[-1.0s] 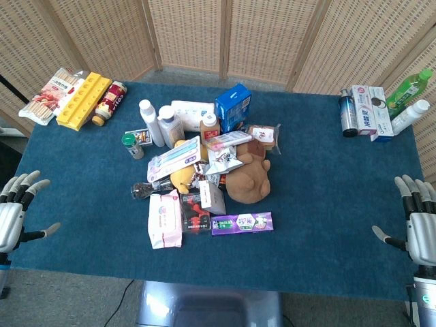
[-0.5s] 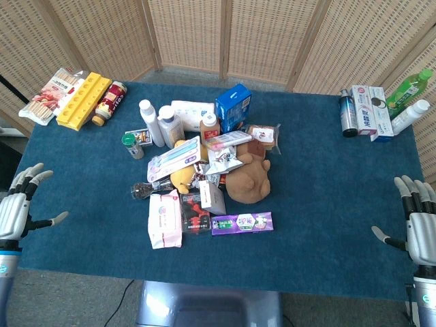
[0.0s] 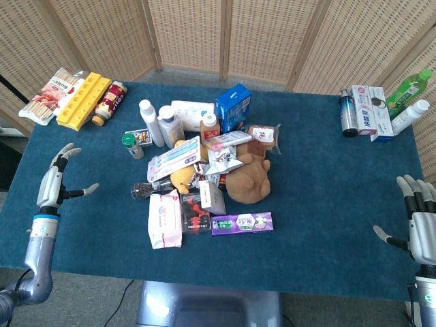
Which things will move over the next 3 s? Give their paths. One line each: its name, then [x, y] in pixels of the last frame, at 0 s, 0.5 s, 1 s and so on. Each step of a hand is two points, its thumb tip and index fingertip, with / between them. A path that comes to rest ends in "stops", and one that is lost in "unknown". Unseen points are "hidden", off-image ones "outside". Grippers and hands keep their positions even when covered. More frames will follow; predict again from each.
small green-capped spice jar: [133, 146] [133, 146] [133, 146] [135, 148] [130, 149] [123, 143] [116, 142]
left robot hand: [99, 185]/[81, 149] [123, 170]/[108, 137] [137, 166]/[124, 134] [145, 163]/[128, 135] [142, 149]/[132, 141] [138, 142]/[125, 135] [133, 142]/[116, 132]
right robot hand: [374, 226]/[398, 177] [376, 225]/[401, 176] [380, 224]/[409, 175] [384, 223]/[414, 174] [384, 223]/[415, 174] [380, 224]/[409, 175] [377, 225]/[405, 176]

